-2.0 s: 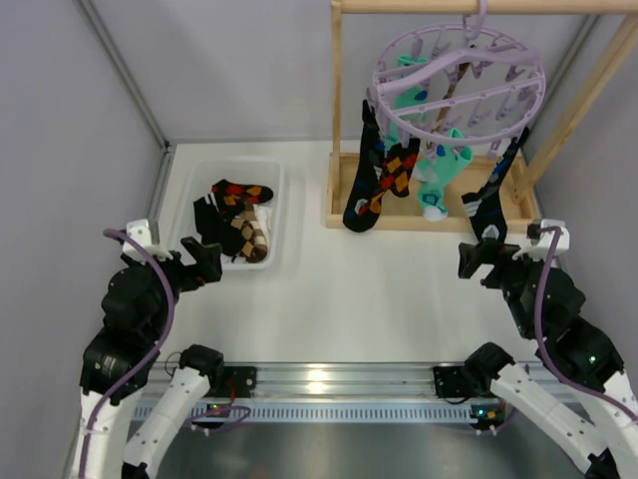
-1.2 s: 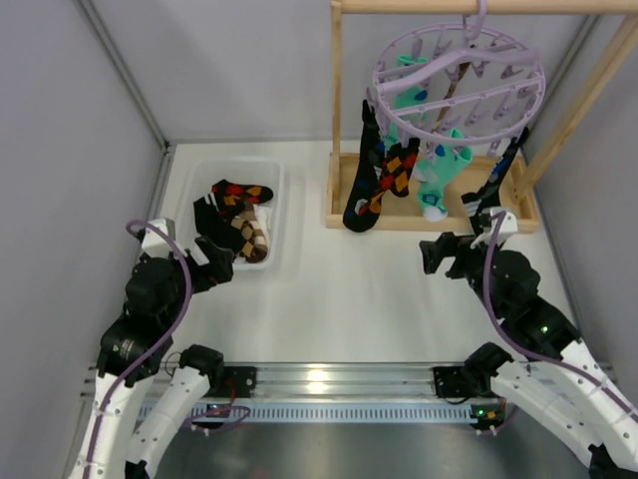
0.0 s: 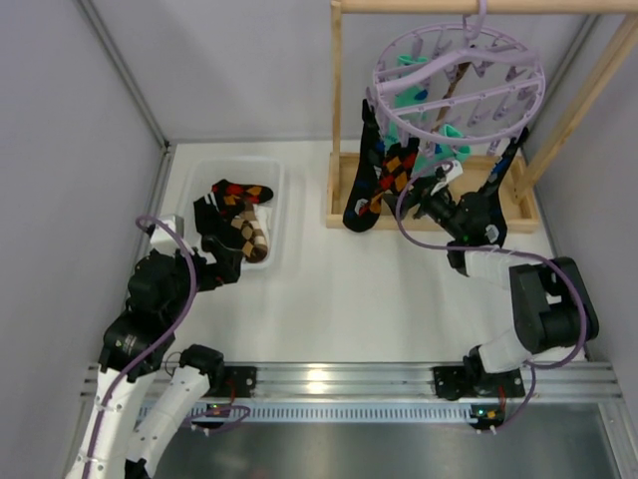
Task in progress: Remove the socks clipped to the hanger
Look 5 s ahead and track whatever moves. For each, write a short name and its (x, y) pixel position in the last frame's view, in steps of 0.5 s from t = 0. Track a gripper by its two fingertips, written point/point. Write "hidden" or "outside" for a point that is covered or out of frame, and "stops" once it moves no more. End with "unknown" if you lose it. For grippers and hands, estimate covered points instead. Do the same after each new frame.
red argyle sock: (393, 175) (390, 181) (390, 197) (394, 211) (397, 217) (395, 224) (391, 240) (389, 257) (383, 254) (265, 212) (226, 209)
black sock with blue marks: (366, 178) (366, 178) (366, 178) (368, 180) (371, 186) (373, 188) stops
brown striped sock: (448, 102) (448, 102) (445, 103) (433, 96) (429, 91) (433, 91) (439, 90) (446, 101) (437, 98) stops
mint green sock: (440, 170) (440, 172) (441, 173) (448, 173) (452, 174) (452, 173) (453, 172) (460, 177) stops
robot's left gripper: (206, 259)/(240, 252) (206, 259)/(241, 252) (268, 183)/(296, 183) (375, 146)/(400, 156) (408, 141)/(428, 148) (415, 142)/(432, 148) (426, 142)/(431, 143) (398, 158)/(423, 163) (257, 205)/(295, 200) (187, 247)/(226, 244) (183, 252)/(223, 249)
robot's right gripper: (384, 194)/(408, 179) (385, 191)/(386, 190) (382, 207)/(383, 206) (388, 233)/(388, 232) (389, 234)/(389, 233) (388, 235)/(389, 234) (387, 239)/(387, 238) (392, 248)/(393, 247) (387, 242)/(387, 241) (261, 186)/(262, 185) (239, 208)/(265, 187)

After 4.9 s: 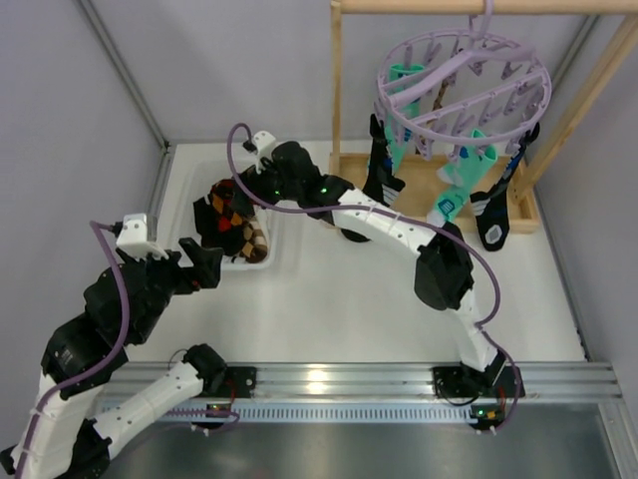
black sock with blue marks: (376, 189) (376, 189) (377, 189) (377, 186) (383, 186) (373, 179) (397, 211) (417, 225) (412, 226) (413, 226) (385, 276)
mint green sock: (400, 116) (400, 116) (400, 116) (401, 115) (402, 113) (400, 114) (388, 122) (376, 132) (369, 137) stops
brown striped sock: (440, 98) (440, 98) (440, 98) (441, 97) (443, 96) (438, 97) (423, 93) (378, 106) (390, 108) stops
black sock with blue marks: (498, 194) (498, 194) (498, 194) (498, 194) (499, 194) (500, 192) (504, 176) (504, 142) (502, 130) stops
mint green sock: (464, 178) (464, 178) (464, 178) (464, 178) (466, 177) (471, 183) (484, 179) (488, 172) stops
robot's left gripper: (180, 252)/(220, 249) (263, 251)/(297, 252) (331, 223)/(360, 232) (350, 184)/(372, 194) (372, 197)/(382, 202) (364, 215)/(364, 215) (387, 262)/(387, 262) (403, 280)/(403, 280) (392, 280)/(392, 280) (392, 281)/(392, 281) (387, 283)/(387, 283)
robot's right gripper: (231, 207)/(257, 187) (355, 224)/(389, 204) (427, 258)/(462, 243) (433, 283)/(459, 257) (429, 285)/(455, 257) (431, 276)/(460, 252) (420, 227)/(459, 217) (410, 169)/(453, 162) (422, 153)/(451, 148) (410, 150)/(430, 146) (419, 141)/(425, 140)

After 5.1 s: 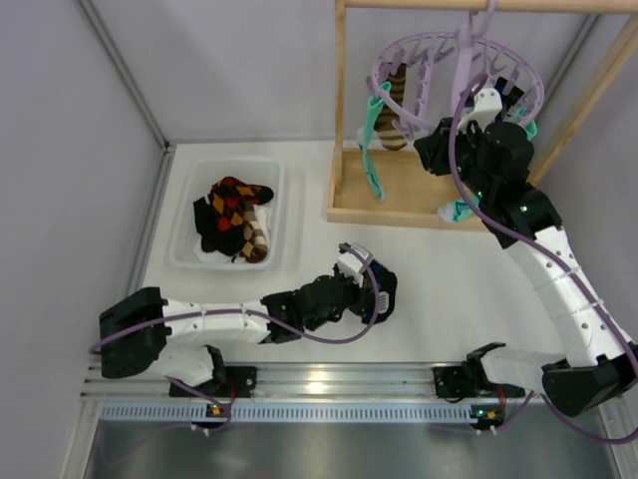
black sock with blue marks: (377, 291) (310, 243) (238, 195) (235, 208) (237, 210) stops
mint green sock: (372, 138) (372, 139) (372, 140) (373, 140) (373, 140) (373, 140) (373, 140) (373, 140) (371, 148) (372, 178) (421, 217)
brown striped sock: (390, 108) (392, 107) (393, 107) (397, 107) (397, 107) (397, 107) (397, 107) (397, 107) (396, 107) (390, 114) (385, 167)
black sock with blue marks: (498, 132) (500, 130) (497, 130) (496, 132) (496, 132) (496, 132) (496, 132) (496, 132) (496, 132) (488, 131) (454, 127)
mint green sock: (491, 171) (495, 169) (499, 170) (501, 170) (501, 170) (501, 170) (501, 170) (501, 170) (501, 170) (499, 167) (492, 133)
purple round clip hanger: (458, 86) (461, 83) (461, 86) (460, 87) (461, 86) (461, 86) (461, 86) (460, 86) (459, 86) (459, 88) (472, 94)
robot's left gripper: (378, 284)/(378, 284) (307, 222)/(307, 222) (231, 158)/(231, 158) (221, 194)/(240, 179) (274, 188)/(304, 187) (347, 201)/(376, 214) (358, 175)/(388, 183) (362, 174)/(375, 176) (366, 188)/(366, 188) (374, 230)/(374, 230) (405, 279)/(405, 279)
robot's right gripper: (418, 141)/(425, 140) (412, 171)/(443, 165) (426, 196)/(457, 189) (426, 210)/(458, 202) (420, 226)/(453, 220) (434, 231)/(468, 226) (419, 252)/(448, 240) (408, 256)/(432, 242) (409, 255)/(434, 241) (433, 242)/(465, 230) (444, 195)/(481, 187)

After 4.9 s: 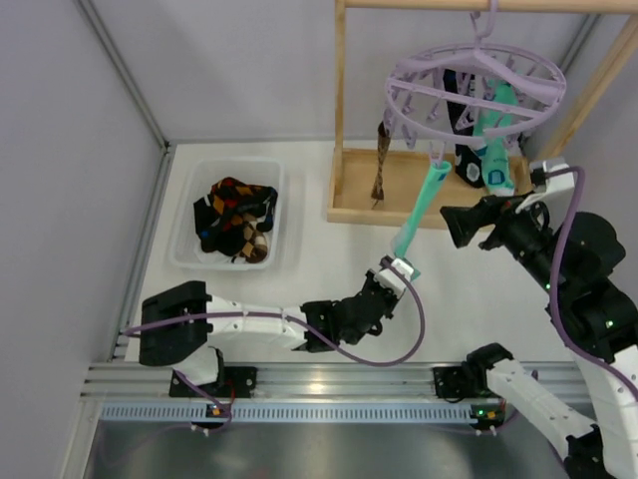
mint green sock: (419, 218) (424, 220) (421, 225) (426, 227) (423, 240) (418, 260) (380, 268) (285, 205) (221, 194) (223, 217) (215, 214)
brown striped sock: (381, 162) (388, 174) (382, 170) (389, 175) (391, 176) (389, 174) (395, 174) (403, 181) stops
black sock with blue marks: (465, 130) (426, 123) (413, 125) (413, 125) (414, 125) (414, 125) (410, 127) (401, 134) stops
mint green sock: (496, 140) (483, 121) (483, 120) (477, 118) (476, 118) (476, 118) (467, 120) (466, 123) stops
robot's left gripper: (399, 278)/(399, 278) (409, 280)/(409, 280) (411, 283)/(411, 283) (414, 287)/(414, 287) (415, 288)/(415, 288) (416, 291)/(416, 291) (379, 274)/(379, 274) (269, 207)/(269, 207) (209, 190)/(209, 190) (233, 221)/(233, 221) (205, 199)/(236, 181)
robot's right gripper: (443, 206)/(481, 197) (445, 163)/(479, 161) (426, 159)/(459, 155) (424, 152)/(456, 148) (438, 152)/(463, 149) (446, 149)/(454, 148) (441, 160)/(465, 158) (451, 185)/(482, 183) (448, 193)/(480, 190) (431, 209)/(461, 203) (437, 209)/(474, 204)

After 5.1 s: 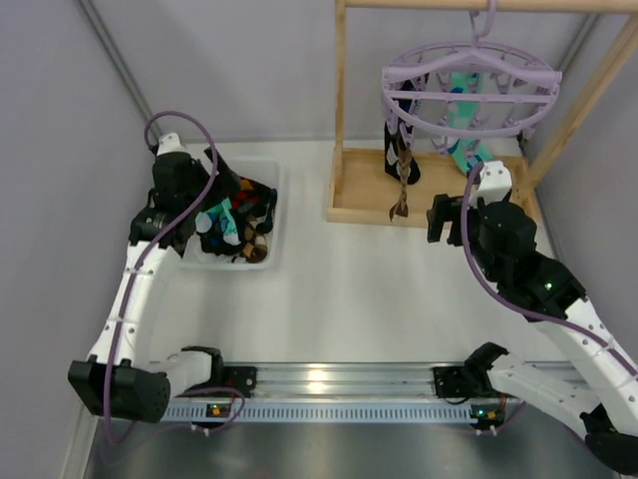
brown striped sock: (403, 180) (403, 180) (403, 180) (405, 180) (418, 184) (432, 198) (435, 204) (438, 211) (431, 217) (377, 208) (280, 178)
mint green sock: (467, 126) (467, 126) (467, 126) (466, 126) (463, 124) (451, 120) (446, 121) (447, 121) (447, 121) (446, 123) (446, 127)
robot's left gripper: (206, 195)/(237, 177) (334, 206)/(368, 222) (381, 198)/(413, 214) (403, 190)/(403, 190) (419, 209)/(419, 209) (430, 217)/(430, 217) (435, 218)/(435, 218) (437, 220)/(437, 220) (439, 222)/(439, 222) (400, 236)/(400, 236) (272, 164)/(272, 164)
robot's right gripper: (430, 211)/(469, 206) (428, 213)/(466, 209) (446, 228)/(484, 223) (436, 225)/(474, 218) (432, 160)/(471, 156) (437, 146)/(476, 144) (435, 151)/(466, 147) (438, 151)/(463, 148) (446, 148)/(455, 147) (438, 156)/(468, 153) (449, 177)/(500, 177)

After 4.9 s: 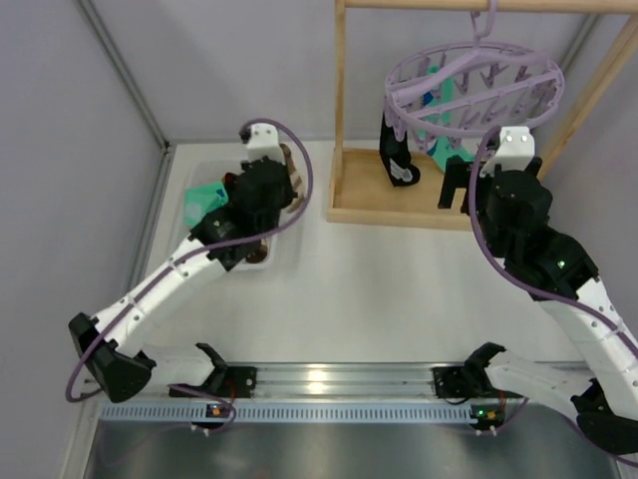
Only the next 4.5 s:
mint green sock: (209, 210) (212, 212) (221, 219) (220, 221) (215, 222) (211, 218) stops
brown striped sock: (289, 178) (210, 178) (236, 193) (237, 195) (233, 195) stops
black sock with blue marks: (397, 147) (397, 147) (397, 147) (397, 147) (397, 147) (397, 147) (396, 146) (394, 147) (386, 149) (390, 171)
robot's left gripper: (281, 169)/(281, 169) (206, 157)/(206, 157) (247, 214)/(247, 214) (226, 203)/(253, 187) (264, 183)/(296, 174) (366, 194)/(393, 202) (376, 162)/(403, 170) (379, 156)/(395, 161) (387, 172)/(387, 172) (398, 204)/(398, 204)
robot's right gripper: (448, 176)/(499, 175) (452, 198)/(500, 197) (451, 212)/(498, 211) (448, 216)/(495, 216) (444, 224)/(488, 224) (459, 237)/(500, 234) (458, 247)/(496, 236) (452, 250)/(488, 235) (441, 249)/(476, 234) (464, 251)/(500, 236)

